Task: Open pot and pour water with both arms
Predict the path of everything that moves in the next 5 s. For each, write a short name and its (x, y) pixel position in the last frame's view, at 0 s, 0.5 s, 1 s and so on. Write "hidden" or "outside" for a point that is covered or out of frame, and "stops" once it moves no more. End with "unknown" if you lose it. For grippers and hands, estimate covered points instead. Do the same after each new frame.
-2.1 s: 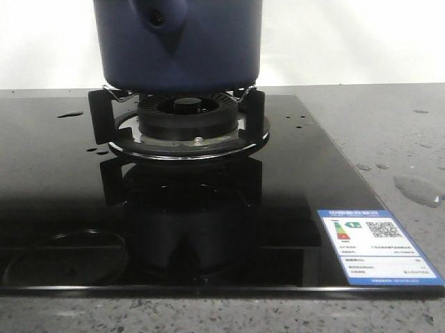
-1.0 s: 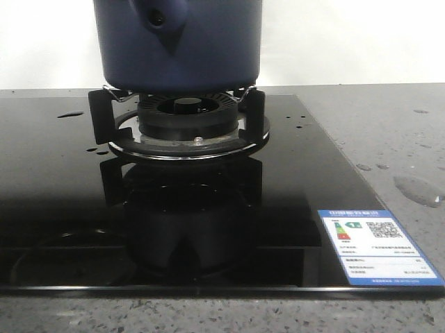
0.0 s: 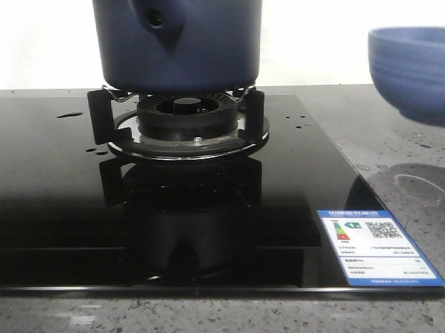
light blue bowl: (417, 74) (417, 91) (417, 109) stops

